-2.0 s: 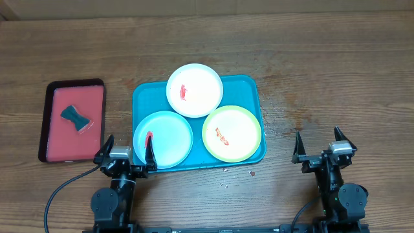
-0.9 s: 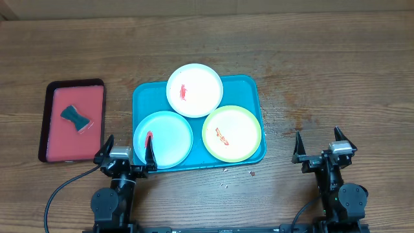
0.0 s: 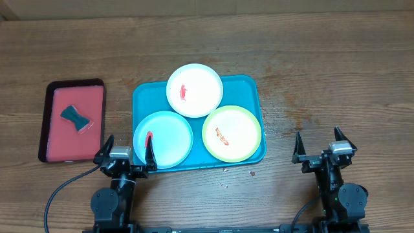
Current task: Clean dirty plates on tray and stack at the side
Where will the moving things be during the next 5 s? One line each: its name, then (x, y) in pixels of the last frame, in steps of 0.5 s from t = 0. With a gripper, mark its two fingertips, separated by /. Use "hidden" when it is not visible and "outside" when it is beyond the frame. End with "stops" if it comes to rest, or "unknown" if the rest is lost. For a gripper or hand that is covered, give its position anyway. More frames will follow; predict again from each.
robot's left gripper: (114, 136)/(149, 137) (96, 127)/(139, 131) (86, 94)/(129, 94) (53, 96)/(83, 77) (60, 127)/(83, 105) (52, 115)/(75, 93) (60, 125)/(80, 103) (72, 112)/(73, 111) (74, 134)/(93, 113) (81, 133)/(95, 117) (90, 128)/(91, 127)

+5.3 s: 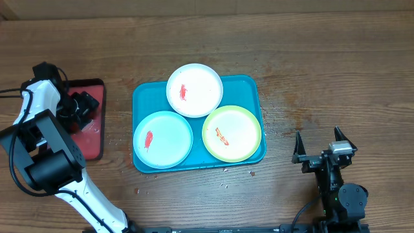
green and pink sponge: (78, 117) (79, 119) (78, 118) (73, 113) (71, 110) (73, 112) (75, 114) (115, 119) (164, 126) (166, 135) (168, 143)
robot's left gripper: (72, 130)/(93, 109) (75, 113)/(76, 112) (82, 128)/(89, 121) (84, 125)/(84, 125) (71, 107)/(71, 107) (79, 117)/(80, 117) (77, 117)/(77, 117) (82, 97)/(83, 97) (169, 128)/(169, 128) (172, 145)/(173, 145) (147, 119)/(173, 111)

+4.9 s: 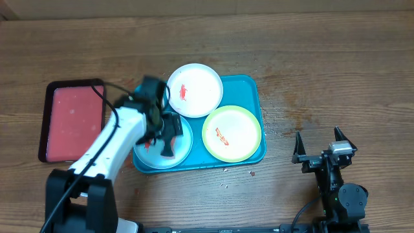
robot's left gripper: (150, 133)/(177, 127) (127, 100)/(158, 88) (127, 100)/(158, 88) (132, 100)/(153, 91) (131, 100)/(153, 91) (134, 102)/(150, 95) (133, 106)/(151, 99) (134, 107)/(150, 102) (151, 134)/(162, 131) (158, 140)/(168, 138) (161, 144)/(172, 142)
robot's right gripper: (297, 132)/(334, 128) (298, 129)/(335, 125) (295, 138)/(341, 119) (261, 74)/(280, 50) (207, 92)/(222, 91) (179, 111)/(190, 108) (188, 123)/(199, 121) (191, 130)/(198, 129) (190, 133)/(197, 132) stops

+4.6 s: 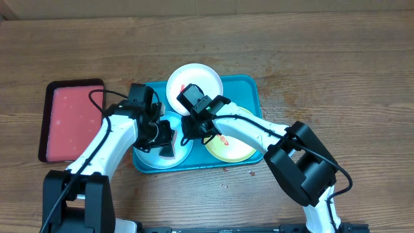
green and pink sponge: (168, 143) (168, 143) (167, 142) (166, 142) (164, 142) (149, 140) (158, 136) (160, 133) (154, 131) (150, 130) (149, 130)
robot's left gripper: (160, 142)/(171, 140) (162, 143)/(172, 141) (165, 139)/(165, 139) (159, 142)/(176, 138) (163, 144)/(165, 143) (141, 139)/(141, 139) (165, 132)/(165, 132) (141, 145)/(141, 145) (148, 135)/(148, 135) (172, 130)/(173, 130) (166, 137)/(166, 137)

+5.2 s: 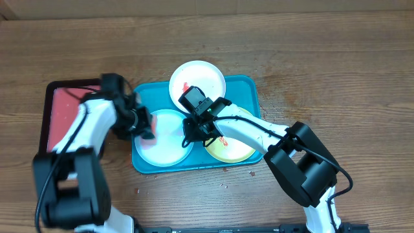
green and pink sponge: (148, 129) (91, 115) (72, 122) (72, 122) (72, 122) (71, 120) (69, 116) (66, 110) (68, 115) (76, 120) (67, 107)
light blue plate: (164, 138) (160, 130) (162, 92) (163, 92) (163, 93) (208, 78) (276, 65) (284, 84) stops
robot's left gripper: (148, 129)/(149, 129) (89, 115)/(89, 114) (72, 122)/(72, 122) (72, 123)/(72, 123) (72, 123)/(72, 123) (72, 123)/(72, 123) (69, 118)/(69, 118) (64, 114)/(64, 114) (70, 115)/(70, 115) (79, 121)/(80, 121) (67, 107)/(67, 106)
robot's right gripper: (194, 135)/(194, 135) (188, 117)/(188, 117) (190, 80)/(190, 80) (177, 78)/(177, 78) (178, 89)/(178, 89) (224, 64)/(224, 64) (312, 76)/(312, 76) (308, 86)/(320, 91) (276, 83)/(287, 87) (234, 86)/(250, 85) (231, 76)/(247, 74)

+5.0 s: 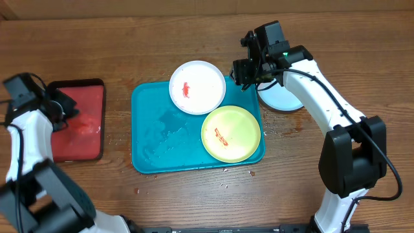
green and pink sponge: (67, 107) (70, 110) (73, 112) (75, 113) (75, 113) (72, 106) (84, 97) (130, 95) (161, 107) (167, 120) (164, 120)
white plate: (197, 87) (197, 87) (197, 87) (191, 89) (182, 96) (175, 100) (163, 125) (164, 124) (168, 120) (172, 117) (171, 116)
robot's left gripper: (67, 107)/(67, 106) (73, 112)/(73, 112) (75, 110)/(75, 110) (76, 113)/(77, 113) (77, 113)/(77, 113) (71, 105)/(71, 105) (82, 99)/(82, 99) (134, 94)/(134, 94) (164, 108)/(164, 108) (168, 122)/(168, 122) (155, 119)/(155, 119)
robot's right gripper: (231, 76)/(247, 74) (221, 83)/(236, 81) (217, 83)/(232, 80) (207, 92)/(221, 89) (211, 94)/(211, 94) (203, 93)/(203, 93) (187, 117)/(187, 117) (194, 112)/(194, 112) (198, 113)/(198, 113) (201, 110)/(201, 110) (201, 110)/(201, 110)

